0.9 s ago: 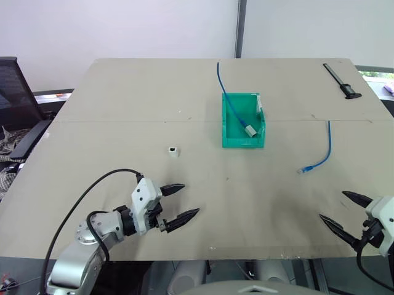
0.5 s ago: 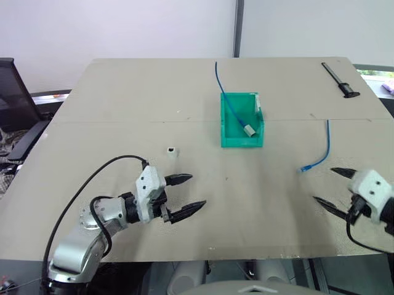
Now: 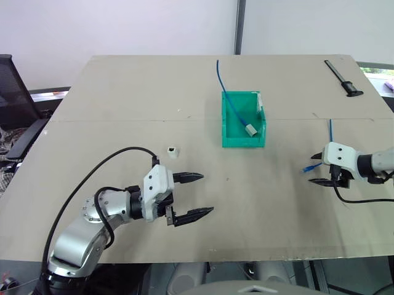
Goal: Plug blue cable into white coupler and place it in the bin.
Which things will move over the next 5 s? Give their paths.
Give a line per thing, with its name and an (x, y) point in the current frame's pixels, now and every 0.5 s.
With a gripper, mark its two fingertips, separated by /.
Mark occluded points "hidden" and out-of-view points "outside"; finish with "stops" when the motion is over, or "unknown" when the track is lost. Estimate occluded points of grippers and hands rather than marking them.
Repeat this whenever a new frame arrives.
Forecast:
blue network cable: (326, 155) (326, 160) (281, 167) (262, 170) (262, 170) (270, 158) (282, 135) (290, 125) (293, 122) (297, 125) (301, 128)
left gripper: (204, 176)/(214, 208) (201, 176)/(212, 207) (190, 176)/(201, 203) (207, 166)/(216, 191) (222, 167)/(226, 181) (234, 162)/(237, 168) (241, 147)/(243, 153) (243, 140)/(246, 148) (228, 135)/(234, 152) (204, 142)/(209, 155) (180, 149)/(184, 158)
right gripper: (310, 158)/(308, 180) (299, 168)/(299, 172) (256, 164)/(257, 182) (267, 167)/(258, 197) (293, 174)/(273, 204) (284, 173)/(261, 191) (266, 157)/(252, 163) (255, 141)/(250, 144) (252, 135)/(250, 138) (256, 138)/(254, 140) (261, 140)/(258, 142)

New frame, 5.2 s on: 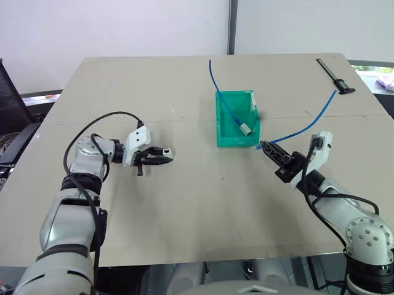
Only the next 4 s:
blue network cable: (302, 130) (294, 108) (263, 109) (235, 118) (206, 127) (204, 127) (196, 122) (198, 87) (210, 88)
white coupler: (167, 154) (200, 163) (217, 170) (221, 172) (225, 173) (225, 174) (224, 166) (234, 129) (238, 124)
left gripper: (171, 152)/(174, 160) (202, 161)/(205, 170) (219, 168)/(221, 177) (222, 170)/(225, 178) (226, 171)/(228, 179) (226, 172)/(228, 179) (225, 164)/(228, 171) (237, 129)/(240, 134) (243, 109)/(246, 113)
right gripper: (262, 141)/(260, 143) (254, 140)/(250, 144) (242, 149)/(239, 154) (234, 157)/(231, 163) (225, 166)/(223, 171) (223, 164)/(222, 170) (241, 138)/(231, 159) (284, 133)/(259, 157) (305, 142)/(274, 161)

